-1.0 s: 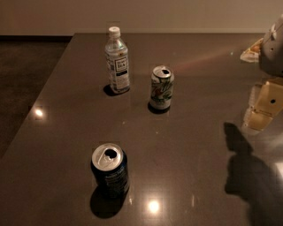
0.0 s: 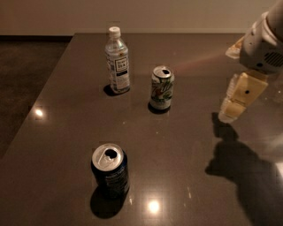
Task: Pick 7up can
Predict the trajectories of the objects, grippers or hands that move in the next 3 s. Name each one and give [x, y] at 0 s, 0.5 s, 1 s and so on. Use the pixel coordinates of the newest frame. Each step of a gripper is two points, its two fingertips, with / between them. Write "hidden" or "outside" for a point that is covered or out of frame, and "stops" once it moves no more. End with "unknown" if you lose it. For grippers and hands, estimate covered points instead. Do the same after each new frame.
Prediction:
robot gripper: [225, 119]/[228, 53] [195, 108]/[205, 50] [171, 101]/[185, 49] [159, 101]/[173, 53] [154, 99]/[165, 58] [153, 94]/[160, 65] [152, 90]/[154, 72]

